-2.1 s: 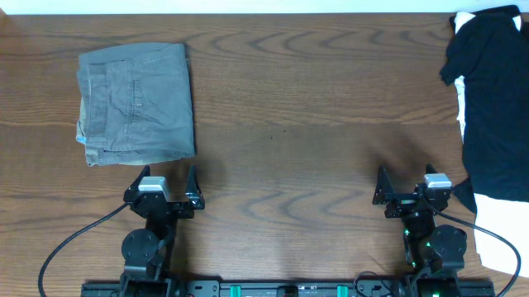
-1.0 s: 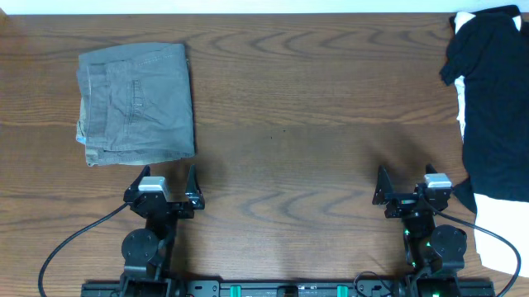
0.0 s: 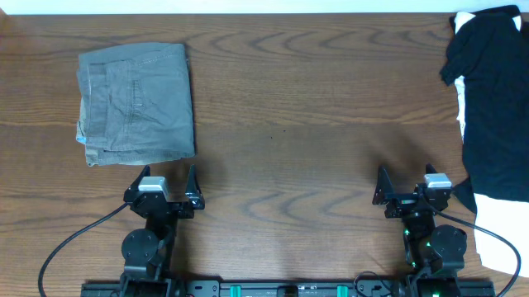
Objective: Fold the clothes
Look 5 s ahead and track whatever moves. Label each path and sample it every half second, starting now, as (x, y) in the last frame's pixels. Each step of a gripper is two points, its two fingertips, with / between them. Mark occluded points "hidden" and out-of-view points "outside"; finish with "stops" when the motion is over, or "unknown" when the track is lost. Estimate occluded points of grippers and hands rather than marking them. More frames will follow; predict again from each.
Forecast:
dark navy t-shirt: (495, 107) (495, 107) (495, 107) (495, 107) (495, 107) (494, 107) (494, 107) (495, 104) (469, 103) (426, 106) (383, 109)
robot's right gripper: (383, 167)/(426, 165) (386, 165)/(427, 166) (421, 136)/(470, 140) (430, 37)/(483, 50) (450, 40)/(477, 52) (446, 65)/(464, 75) (445, 72)/(450, 75) (445, 71)/(445, 71) (467, 34)/(467, 34) (391, 41)/(391, 41) (275, 86)/(277, 86)

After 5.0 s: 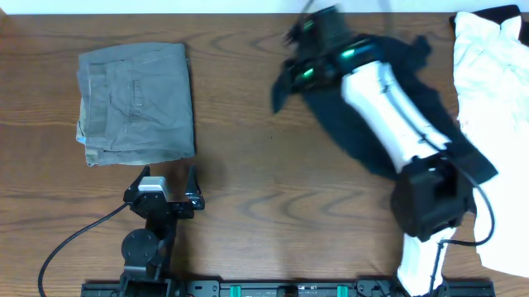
dark navy t-shirt: (383, 109) (350, 117) (350, 117) (345, 117) (340, 119) (338, 120) stops
robot's left gripper: (153, 161)/(197, 164) (153, 161)/(197, 164) (153, 161)/(197, 164) (165, 160)/(208, 167) (197, 154)/(234, 174) (211, 159)/(230, 170) (217, 152)/(235, 160) (225, 131)/(249, 141) (225, 124)/(248, 131) (223, 125)/(245, 129) (230, 126)/(231, 126)
robot's right gripper: (275, 86)/(277, 86) (239, 121)/(242, 120) (236, 120)/(238, 119) (225, 114)/(226, 114) (219, 111)/(221, 111) (218, 110)/(220, 110) (217, 110)/(219, 110) stops

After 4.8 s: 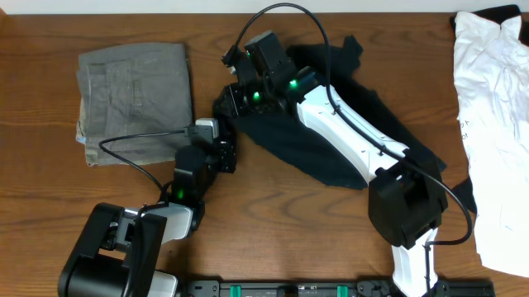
dark navy t-shirt: (336, 120) (333, 120) (330, 120) (329, 120) (328, 119) (331, 113) (335, 108) (338, 107) (339, 107) (345, 111) (356, 115)
robot's right gripper: (214, 108)/(218, 107) (216, 109)/(221, 108) (292, 113)/(298, 113) (394, 132)/(396, 132) (421, 167)/(421, 167) (434, 128)/(434, 128) (443, 88)/(444, 89) (445, 82)/(445, 82) (408, 143)/(408, 143) (404, 154)/(404, 154) (438, 176)/(438, 176)

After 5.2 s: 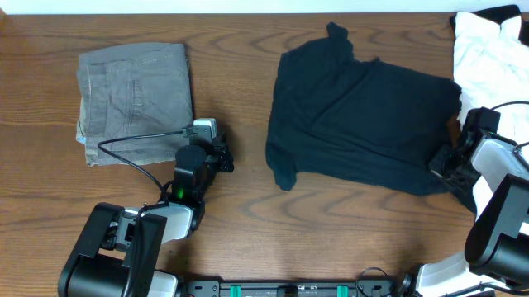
robot's left gripper: (229, 127)/(230, 127) (251, 139)/(258, 140) (270, 145)/(281, 149) (262, 156)/(273, 159) (263, 159)/(278, 163) (268, 150)/(287, 154) (262, 153)/(295, 157) (267, 156)/(289, 157) (284, 153)/(298, 153) (252, 157)/(263, 158) (250, 163)/(261, 164)

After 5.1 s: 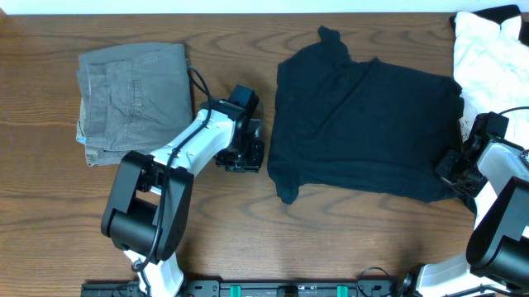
robot's left gripper: (254, 164)/(265, 165) (273, 181)/(286, 182) (278, 175)/(292, 176) (295, 155)/(308, 157) (306, 155)/(319, 157) (278, 167)/(294, 172) (284, 190)/(287, 190) (287, 186)/(290, 187) (286, 194)/(288, 194) (304, 177)/(307, 177) (304, 165)/(315, 167)

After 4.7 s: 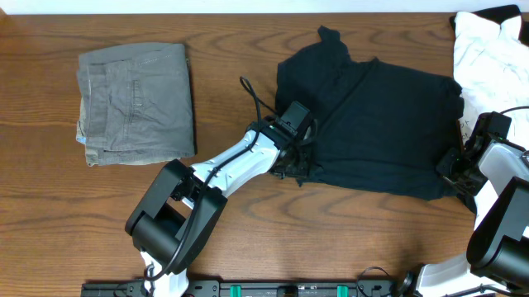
robot's left gripper: (309, 167)/(312, 168) (302, 165)/(316, 169) (295, 170)/(313, 174) (295, 180)/(315, 192) (295, 172)/(314, 184) (305, 178)/(323, 192) (302, 179)/(320, 192) (304, 175)/(318, 186) stops

